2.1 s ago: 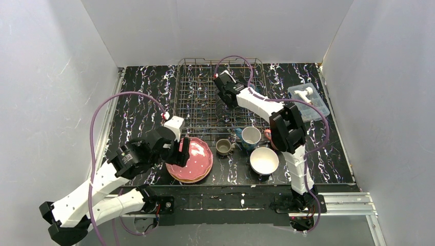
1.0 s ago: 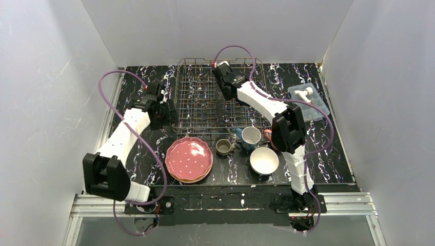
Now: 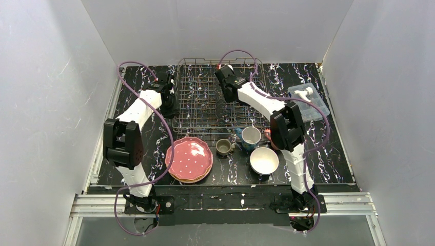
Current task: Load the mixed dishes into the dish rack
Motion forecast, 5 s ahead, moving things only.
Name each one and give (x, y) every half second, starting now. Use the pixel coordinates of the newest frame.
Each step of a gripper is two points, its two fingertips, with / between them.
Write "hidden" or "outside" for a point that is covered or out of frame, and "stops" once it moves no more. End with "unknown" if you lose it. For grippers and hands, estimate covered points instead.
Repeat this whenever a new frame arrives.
robot's left gripper: (173, 117)/(176, 117) (175, 119)/(176, 119) (176, 120)/(176, 119) (177, 119)/(178, 119) (177, 119)/(178, 119) (176, 118)/(177, 118) (172, 116)/(176, 116) (165, 112)/(175, 110) (167, 112)/(180, 111) (173, 115)/(187, 116) (176, 141)/(188, 142)
robot's right gripper: (232, 99)/(233, 99) (240, 102)/(240, 102) (241, 98)/(241, 98) (241, 96)/(241, 96) (239, 96)/(242, 95) (240, 93)/(248, 92) (244, 103)/(255, 101) (255, 117)/(267, 115) (265, 129)/(279, 128) (269, 141)/(285, 142) (271, 155)/(287, 156)

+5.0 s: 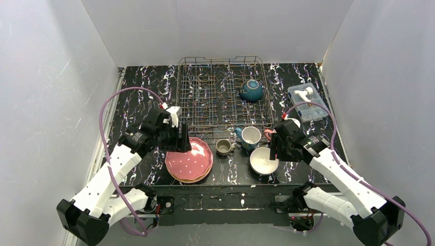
white bowl: (264, 161) (264, 161) (264, 161) (264, 161) (263, 161) (262, 161) (262, 161) (256, 162) (244, 163) (229, 166) (218, 168)
robot's left gripper: (178, 146)/(190, 148) (182, 155)/(193, 159) (185, 157)/(196, 160) (185, 157)/(196, 161) (185, 157)/(196, 161) (185, 157)/(196, 161) (185, 158)/(196, 162) (186, 159)/(197, 163) (187, 161)/(198, 165) (190, 163)/(201, 167) (193, 162)/(203, 166)
robot's right gripper: (271, 157)/(287, 158) (271, 163)/(285, 165) (271, 162)/(282, 164) (272, 162)/(280, 163) (273, 163)/(277, 164) (273, 164)/(274, 164) (274, 165)/(274, 165) (267, 164)/(268, 164) (253, 163)/(253, 163) (238, 164)/(238, 164) (228, 164)/(228, 164)

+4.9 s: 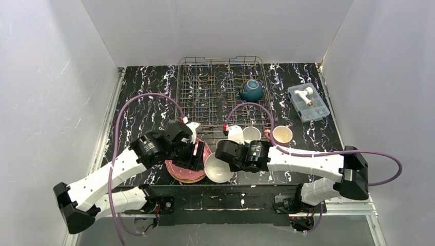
white bowl: (219, 168) (214, 169) (213, 169) (213, 169) (213, 168) (212, 165) (210, 160) (208, 155) (208, 152) (210, 148) (210, 147)
robot's left gripper: (192, 163)/(203, 167) (193, 162)/(202, 165) (197, 164)/(202, 166) (201, 165)/(202, 165) (201, 164)/(201, 164) (201, 163)/(202, 163) (199, 155)/(199, 155) (199, 154)/(200, 155) (200, 152)/(201, 152) stops
robot's right gripper: (233, 164)/(233, 164) (227, 164)/(227, 164) (226, 164)/(227, 164) (226, 164)/(227, 163) (223, 162)/(227, 161) (221, 162)/(238, 157) (220, 157)/(238, 154) (215, 153)/(228, 153) (217, 150)/(226, 152) (217, 147)/(224, 151) (217, 146)/(222, 150)

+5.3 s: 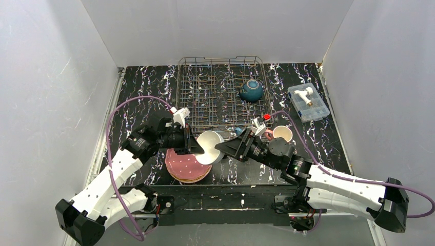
white bowl: (210, 147) (212, 147) (214, 147) (218, 137) (228, 119) hidden hidden hidden (252, 102) stops
robot's left gripper: (203, 151)/(203, 151) (202, 151)/(203, 151) (198, 151)/(203, 151) (186, 146)/(194, 147) (181, 149)/(188, 150) (182, 153)/(188, 155) stops
robot's right gripper: (216, 146)/(221, 150) (216, 147)/(222, 150) (218, 147)/(227, 149) (218, 136)/(230, 138) (223, 114)/(239, 115) (228, 102)/(247, 99) (234, 96)/(252, 92) (238, 99)/(254, 92) (241, 104)/(254, 96) (244, 105)/(257, 97) (244, 107)/(256, 98)

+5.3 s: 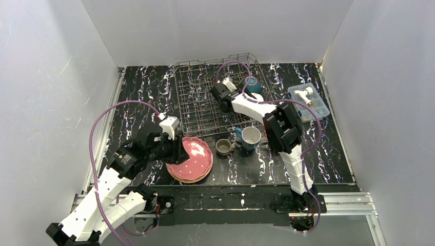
robot's left gripper: (184, 154)/(188, 156) (184, 154)/(188, 156) (184, 154)/(189, 156) (184, 154)/(189, 156) (184, 154)/(189, 156) (184, 154)/(189, 156) (184, 154)/(189, 156) (184, 154)/(189, 156) (177, 152)/(189, 155) (176, 140)/(191, 141) (177, 132)/(191, 131)
robot's right gripper: (244, 107)/(256, 98) (243, 100)/(255, 92) (248, 99)/(259, 91) (248, 104)/(259, 96) (248, 105)/(259, 96) (246, 106)/(259, 97) (243, 104)/(258, 96) (241, 102)/(257, 94) (240, 103)/(257, 96) (239, 105)/(257, 100) (238, 116)/(252, 112)

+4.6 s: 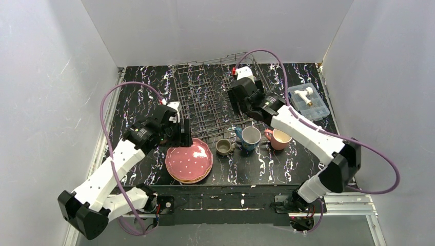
robot's left gripper: (176, 141)/(191, 142) (177, 133)/(191, 132) (176, 127)/(188, 125) (179, 123)/(187, 122) (182, 123)/(184, 123) (180, 120)/(180, 120) (175, 115)/(176, 115) (172, 114)/(178, 114) (168, 110)/(178, 109) (168, 127)/(179, 127) (171, 141)/(183, 141)
robot's right gripper: (239, 105)/(257, 99) (238, 116)/(252, 112) (238, 117)/(252, 113) (239, 123)/(253, 118) (240, 127)/(252, 123) (240, 129)/(251, 125) (239, 131)/(252, 127) (240, 132)/(252, 127) (240, 138)/(250, 134) (242, 141)/(249, 138) (243, 143)/(246, 141)

